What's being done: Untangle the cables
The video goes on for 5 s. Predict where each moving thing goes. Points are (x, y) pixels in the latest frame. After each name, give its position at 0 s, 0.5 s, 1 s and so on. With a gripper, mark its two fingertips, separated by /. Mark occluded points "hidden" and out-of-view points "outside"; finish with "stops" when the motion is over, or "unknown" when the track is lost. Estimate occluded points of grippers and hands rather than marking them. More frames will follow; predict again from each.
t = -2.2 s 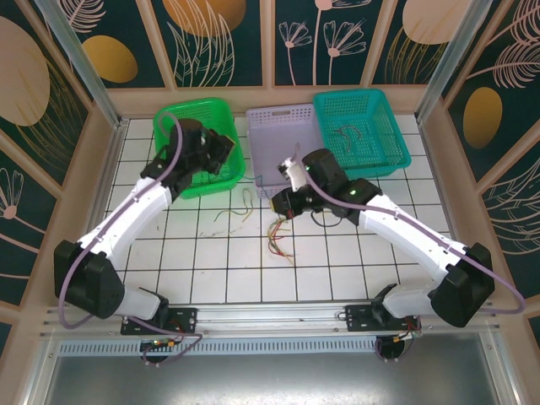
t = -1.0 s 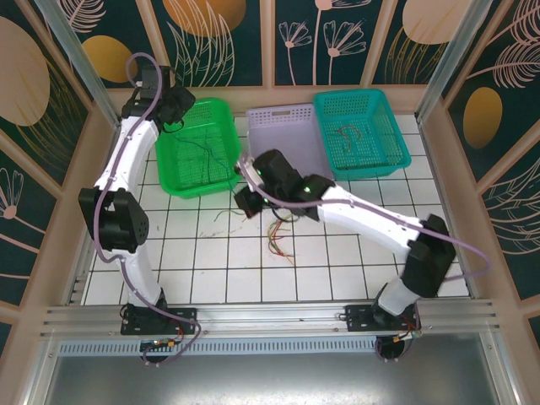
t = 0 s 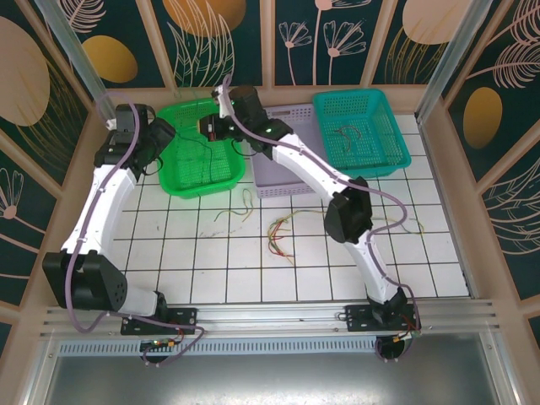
dark green cable: (192, 127) (206, 142) (211, 147) stops
short yellow-green cable: (240, 208) (240, 208) (240, 208) (240, 208) (240, 208) (243, 185) (246, 157) (245, 162) (245, 167) (248, 170) (253, 159)
robot's left gripper: (152, 145)/(164, 130) (173, 183)/(182, 169) (196, 223)/(201, 210) (178, 214)/(183, 201) (176, 217)/(181, 204) (175, 213)/(181, 201) (204, 186)/(208, 171) (228, 175)/(232, 161) (232, 173)/(236, 161) (231, 171)/(231, 171) (218, 186)/(218, 186)
robot's right gripper: (199, 126)/(200, 126) (216, 155)/(227, 156) (230, 206)/(242, 203) (232, 213)/(245, 200) (231, 217)/(241, 207) (236, 208)/(236, 208) (248, 151)/(248, 151) (242, 148)/(242, 149) (239, 152)/(239, 152) (245, 155)/(245, 155) (275, 116)/(275, 117)

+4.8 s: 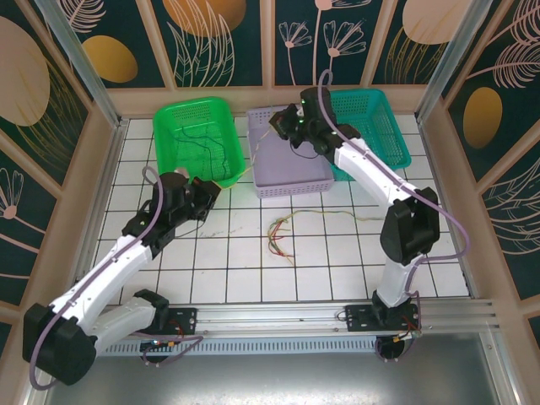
short yellow-green cable: (251, 161) (255, 156) (302, 118) (304, 141) (301, 154) stops
long yellow-green cable: (316, 224) (316, 224) (316, 224) (316, 224) (316, 224) (316, 224) (316, 224) (315, 220) (312, 211) (308, 197) (297, 183)
red cable: (277, 240) (277, 240) (277, 240) (277, 240) (277, 240) (277, 240) (277, 240) (278, 243) (284, 235) (292, 219) (284, 208)
robot's left gripper: (220, 188)/(220, 188) (220, 187)/(220, 187) (236, 189)/(242, 179) (229, 182)/(237, 170) (236, 207)/(248, 198) (259, 234)/(274, 231) (264, 226)/(279, 225) (264, 221)/(279, 220) (266, 221)/(282, 221) (253, 227)/(269, 219) (252, 219)/(253, 194)
robot's right gripper: (271, 122)/(271, 122) (279, 121)/(279, 121) (305, 91)/(305, 91) (306, 110)/(306, 110) (324, 128)/(332, 140) (322, 208)/(326, 224) (313, 208)/(314, 221) (312, 213)/(312, 213) (312, 201)/(312, 202) (309, 178)/(309, 179) (303, 158)/(303, 158)

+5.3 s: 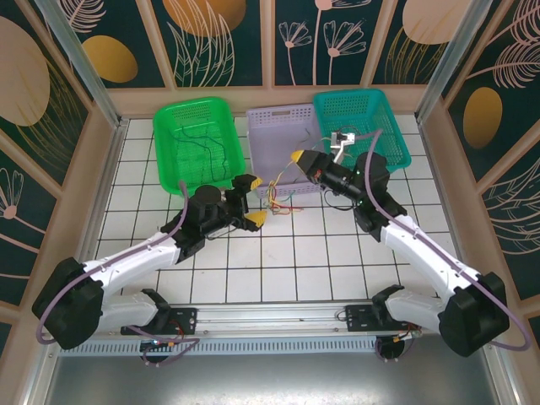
long yellow-green cable: (290, 175) (282, 179) (277, 179) (276, 176) (276, 173) (278, 171) (281, 169) (285, 167) (283, 168) (280, 169) (292, 167)
red cable: (279, 202) (277, 204) (270, 198) (269, 195) (267, 192) (270, 189) (274, 187) (279, 184) (276, 186) (272, 189) (277, 178)
robot's left gripper: (265, 210)/(261, 182) (268, 212)/(265, 184) (270, 202)/(270, 196) (254, 187)/(253, 185) (241, 190)/(241, 189) (235, 192)/(234, 190) (232, 192)/(237, 179) (253, 183)/(265, 175) (257, 190)/(270, 184) (267, 179)/(267, 179) (261, 188)/(261, 188)
robot's right gripper: (293, 155)/(293, 155) (277, 167)/(278, 167) (264, 172)/(264, 172) (282, 167)/(282, 167) (293, 154)/(293, 154) (293, 157)/(293, 157) (296, 148)/(296, 148) (292, 142)/(292, 142) (287, 147)/(287, 147) (286, 150)/(286, 150) (314, 140)/(314, 141)

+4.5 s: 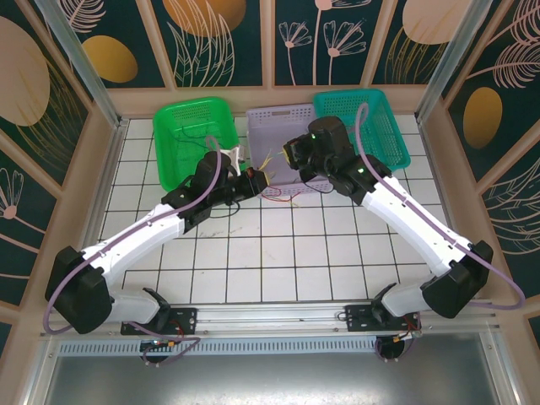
long yellow-green cable: (280, 169) (292, 167) (295, 167) (296, 174) (285, 210) (278, 213) (279, 213) (280, 215) (280, 217) stops
red cable: (272, 189) (277, 178) (280, 177) (271, 186) (238, 218) (251, 201) (252, 201) (255, 205) (258, 209) (261, 211) (263, 212)
robot's left gripper: (267, 179)/(267, 179) (260, 188)/(261, 188) (259, 188)/(259, 188) (254, 187)/(254, 186) (220, 209)/(220, 209) (234, 195)/(235, 195) (239, 195)/(239, 195) (240, 198)/(241, 197) (236, 201)/(244, 195) (234, 207)/(245, 196) (231, 200)/(238, 191)
robot's right gripper: (286, 150)/(287, 150) (315, 140)/(315, 140) (328, 139)/(328, 140) (339, 140)/(339, 140) (361, 125)/(361, 126) (282, 192)/(294, 202) (262, 193)/(275, 204) (264, 190)/(279, 202) (270, 199)/(271, 199) (272, 197)/(272, 198) (279, 198)/(279, 198)

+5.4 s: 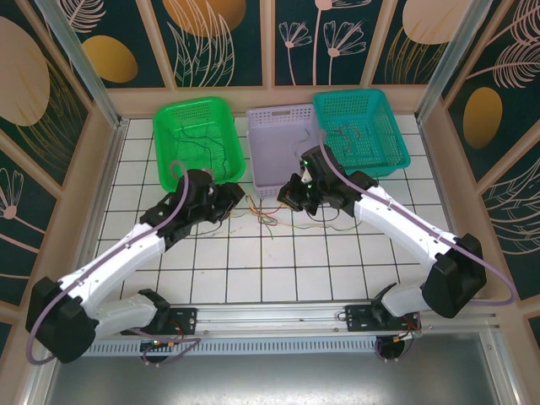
long yellow-green cable: (283, 219) (283, 219) (284, 219) (284, 217) (281, 217) (272, 218) (265, 208) (261, 217) (256, 229) stops
red cable: (264, 213) (264, 213) (266, 213) (266, 212) (266, 217) (269, 217) (287, 211) (310, 198) (333, 169) (322, 136) (300, 139)
robot's left gripper: (238, 200)/(243, 193) (244, 200)/(249, 196) (245, 206)/(249, 203) (247, 202)/(248, 202) (248, 201)/(248, 201) (239, 199)/(239, 199) (210, 190)/(210, 190) (186, 206)/(186, 206) (198, 224)/(202, 220) (204, 195)/(218, 181) (225, 166)/(220, 141)
robot's right gripper: (279, 200)/(280, 200) (278, 202)/(278, 203) (277, 201)/(278, 202) (277, 203)/(277, 203) (290, 220)/(290, 220) (308, 227)/(308, 227) (349, 222)/(349, 222) (384, 219)/(384, 219) (386, 180)/(386, 181) (386, 116)/(386, 117) (339, 137)/(339, 138)

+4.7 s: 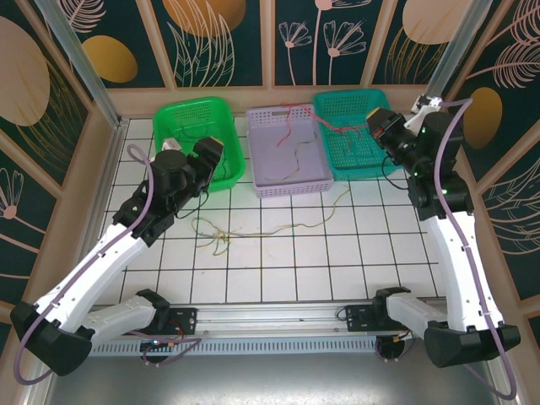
red cable: (317, 123) (289, 149) (261, 175) (274, 175) (287, 175) (292, 174) (353, 113) (367, 81) (366, 100) (354, 116) (343, 127)
robot's left gripper: (211, 165)/(219, 145) (226, 185)/(218, 159) (223, 191)/(213, 170) (211, 185)/(210, 184) (202, 200)/(202, 199) (201, 196)/(201, 196) (221, 176)/(229, 162) (225, 166)/(232, 152) (217, 177)/(223, 164) (215, 183)/(221, 170) (212, 190)/(217, 177)
robot's right gripper: (371, 113)/(371, 114) (323, 151)/(323, 151) (305, 164)/(305, 165) (300, 171)/(301, 171) (369, 146)/(369, 146) (372, 156)/(372, 157) (402, 119)/(402, 120) (423, 83)/(423, 84) (417, 101)/(417, 102) (399, 120)/(399, 121) (380, 135)/(380, 135)

